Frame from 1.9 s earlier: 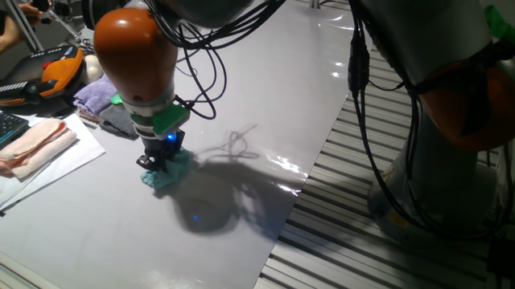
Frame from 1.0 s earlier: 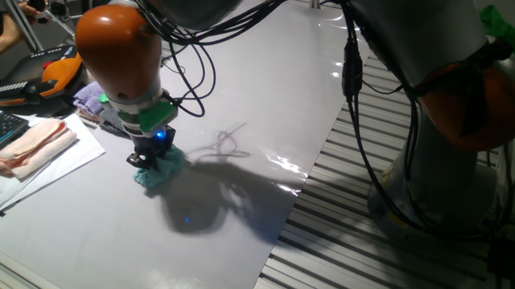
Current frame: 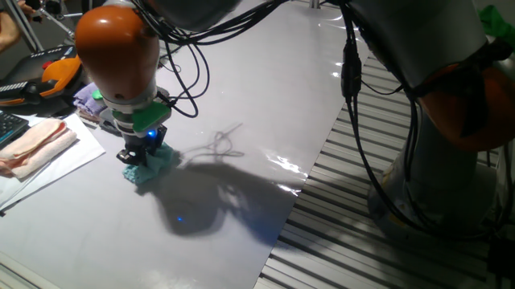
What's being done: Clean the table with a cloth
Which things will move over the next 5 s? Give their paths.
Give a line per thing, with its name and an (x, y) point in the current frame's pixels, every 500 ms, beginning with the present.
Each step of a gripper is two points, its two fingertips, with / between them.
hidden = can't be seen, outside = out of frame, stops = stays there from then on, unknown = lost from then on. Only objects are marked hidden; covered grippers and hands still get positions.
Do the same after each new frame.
teal cloth: (150, 165) (142, 169) (145, 166) (147, 164) (151, 159) (154, 157) (160, 156) (166, 158) (170, 162) (170, 165) (165, 168)
gripper: (143, 163)/(148, 159) (138, 163)/(143, 160) (134, 169)/(139, 166) (140, 163)/(144, 160) (145, 157)/(150, 154) (149, 156)/(153, 152) (155, 155)/(159, 151) (162, 157)/(166, 153) (167, 160)/(171, 156) (166, 165)/(170, 161) (163, 168)/(167, 164)

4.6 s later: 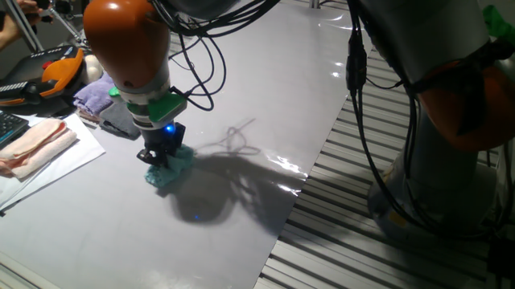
teal cloth: (170, 166) (163, 168) (157, 170) (153, 172) (152, 172) (151, 172) (154, 171) (162, 168) (169, 161) (175, 147) (180, 140)
gripper: (165, 165)/(170, 162) (162, 169)/(167, 165) (155, 172)/(161, 168) (145, 172)/(151, 168) (137, 166)/(142, 163) (138, 171)/(143, 168) (150, 170)/(155, 167) (159, 169)/(164, 165) (164, 160)/(168, 156) (172, 145)/(176, 141) (178, 138)/(181, 134)

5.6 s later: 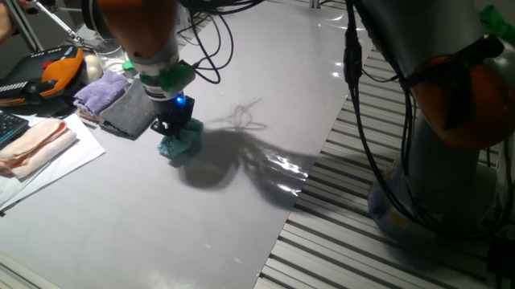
teal cloth: (180, 139) (182, 136) (186, 131) (188, 129) (188, 127) (192, 122) (198, 120) (203, 118) (209, 123) (208, 128) (202, 131)
gripper: (177, 138)/(181, 134) (178, 135)/(182, 132) (183, 129)/(186, 125) (185, 129)/(188, 125) (185, 126)/(188, 122) (189, 122)/(192, 118) (194, 119)/(197, 115) (201, 118)/(204, 114) (208, 123)/(211, 120) (207, 128)/(210, 124) (199, 131)/(202, 127)

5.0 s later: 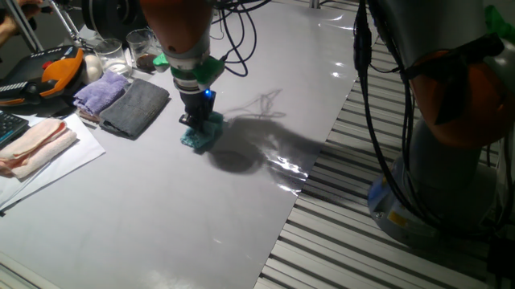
teal cloth: (202, 131) (194, 130) (192, 126) (192, 120) (196, 121) (199, 121) (201, 122) (199, 121) stops
gripper: (199, 131)/(202, 127) (191, 129)/(195, 126) (188, 127)/(191, 123) (189, 118)/(192, 115) (195, 114)/(197, 111) (202, 116)/(204, 113) (200, 121)/(203, 118) (197, 121)/(200, 117) stops

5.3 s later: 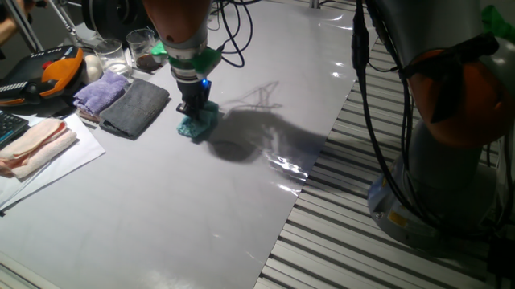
teal cloth: (198, 120) (201, 116) (206, 109) (212, 104) (214, 102) (215, 100) (217, 98) (222, 95) (229, 93) (233, 88) (230, 88)
gripper: (195, 119)/(198, 116) (199, 115)/(202, 112) (203, 107)/(206, 104) (210, 104)/(213, 100) (212, 103)/(215, 99) (212, 102)/(215, 99) (215, 98)/(217, 95) (220, 96)/(222, 93) (226, 93)/(229, 90) (231, 88)/(233, 85) (229, 88)/(231, 85)

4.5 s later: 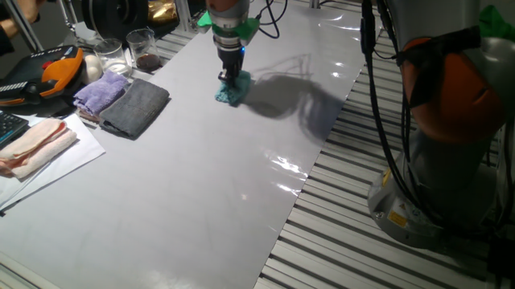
teal cloth: (233, 88) (230, 88) (228, 88) (224, 86) (220, 87) (219, 87) (215, 88) (210, 93) (207, 98) (208, 101) (210, 104)
gripper: (231, 88)/(233, 85) (229, 88)/(231, 85) (226, 89)/(228, 86) (221, 87)/(223, 84) (218, 89)/(220, 86) (215, 88)/(218, 85) (212, 89)/(214, 86) (206, 94)/(209, 92) (203, 98)/(206, 95) (202, 101)/(205, 98) (206, 103)/(209, 100)

